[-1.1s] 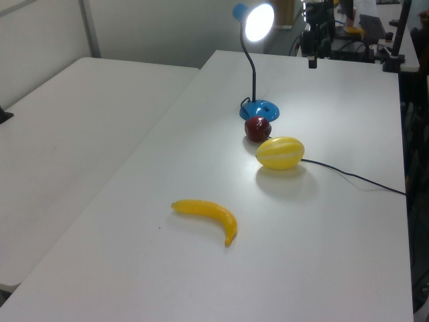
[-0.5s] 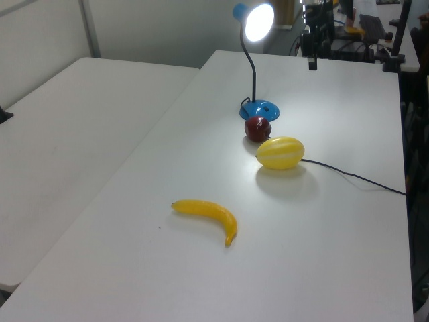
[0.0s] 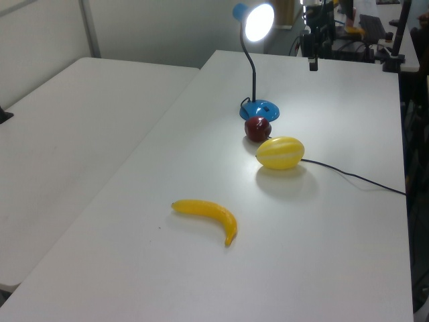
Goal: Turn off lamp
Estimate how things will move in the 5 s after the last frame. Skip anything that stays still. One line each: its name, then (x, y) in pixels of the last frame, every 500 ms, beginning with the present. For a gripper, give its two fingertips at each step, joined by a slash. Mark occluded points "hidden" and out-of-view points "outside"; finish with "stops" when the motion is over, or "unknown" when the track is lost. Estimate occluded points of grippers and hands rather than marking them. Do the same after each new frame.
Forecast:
gripper: (328, 60)/(314, 71) (318, 63)/(305, 73) (298, 74)/(297, 75) (284, 93)/(284, 93) (275, 104)/(275, 105) (272, 107)/(272, 107) (266, 109)/(265, 109) (266, 110)/(266, 110) (267, 111)/(266, 111) (267, 112)/(267, 112) (276, 110)/(275, 110)

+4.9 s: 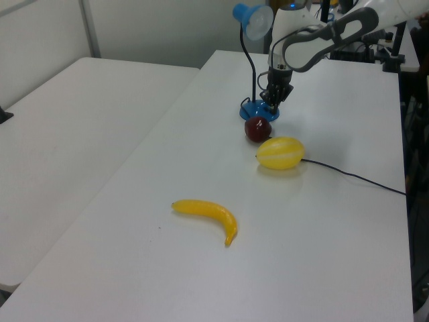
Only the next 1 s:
gripper: (272, 113)/(272, 114) (285, 92)/(283, 93) (313, 71)/(302, 80)

